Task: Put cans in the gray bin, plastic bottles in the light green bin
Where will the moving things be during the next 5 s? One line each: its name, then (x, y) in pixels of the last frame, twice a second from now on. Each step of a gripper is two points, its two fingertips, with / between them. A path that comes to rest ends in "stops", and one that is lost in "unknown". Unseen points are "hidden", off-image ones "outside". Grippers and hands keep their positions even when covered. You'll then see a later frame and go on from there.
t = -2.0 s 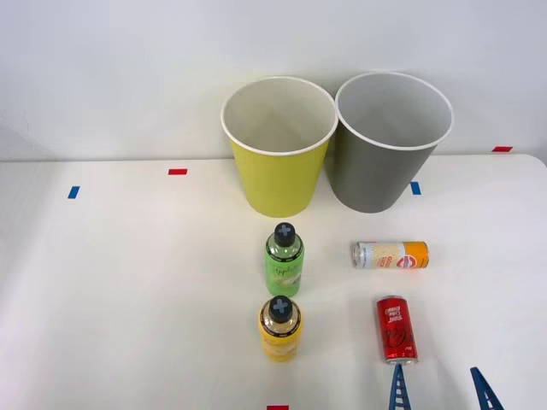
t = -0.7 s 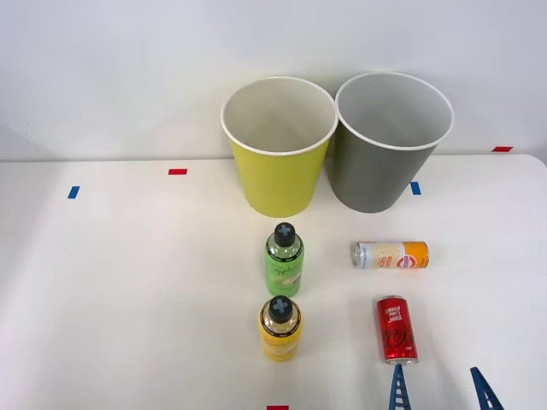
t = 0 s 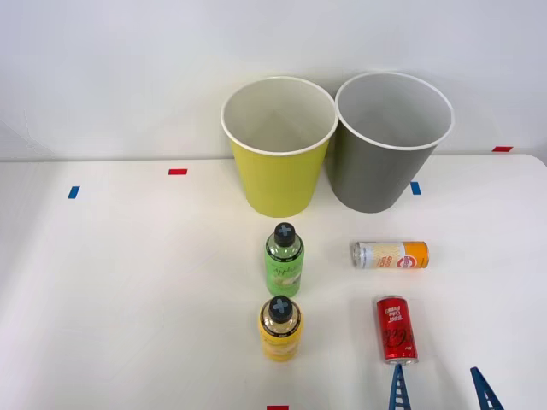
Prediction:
robot's right gripper: (402, 369)/(472, 372) (402, 369)/(472, 372) (402, 369)/(472, 372) (402, 369)/(472, 372) (402, 369)/(472, 372) (404, 375)/(473, 377) (432, 385)/(502, 375) (424, 367)/(487, 358) (419, 371)/(481, 361) (412, 358)/(473, 349) (392, 346)/(452, 337)

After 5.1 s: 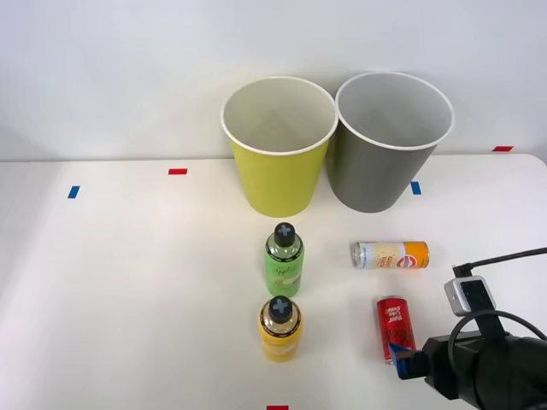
red soda can: (397, 331) (397, 331) (397, 331) (397, 331) (397, 331) (397, 331) (402, 331) (406, 335) (417, 321) (411, 275) (404, 167)
robot's right gripper: (393, 346)/(453, 336) (378, 334)/(436, 330) (372, 326)/(430, 325) (376, 327)/(433, 326) (371, 324)/(429, 323) (369, 322)/(425, 323) (385, 321)/(410, 321) (397, 324)/(400, 324) (409, 312)/(412, 311) (397, 259)/(400, 258) (391, 148)/(394, 147)

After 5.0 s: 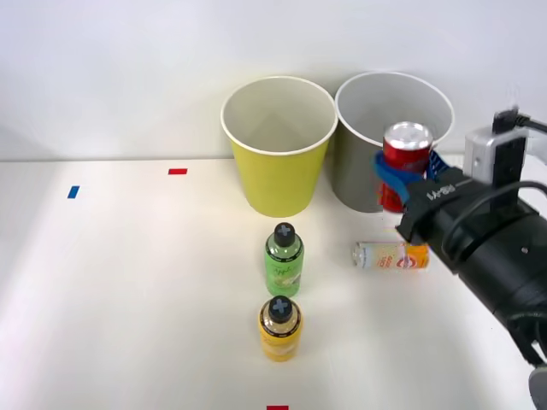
red soda can: (404, 167) (423, 87) (419, 61) hidden hidden hidden hidden hidden hidden hidden hidden
robot's right gripper: (391, 148)/(394, 147) (414, 67)/(418, 67) (412, 39)/(415, 39) (395, 46)/(413, 44) (374, 46)/(432, 40) (392, 72)/(452, 66) (430, 100)/(493, 100) (467, 178)/(536, 184) (486, 260)/outside (491, 303)/outside (490, 326)/outside

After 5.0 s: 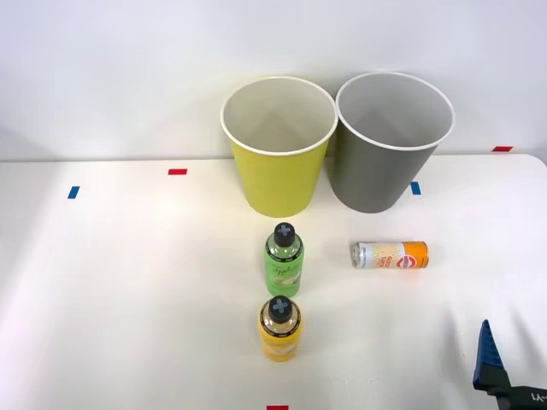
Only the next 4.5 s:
robot's right gripper: (490, 326)/outside (470, 342)/(538, 347) (445, 373)/(509, 367) (426, 408)/(496, 396) outside outside stops

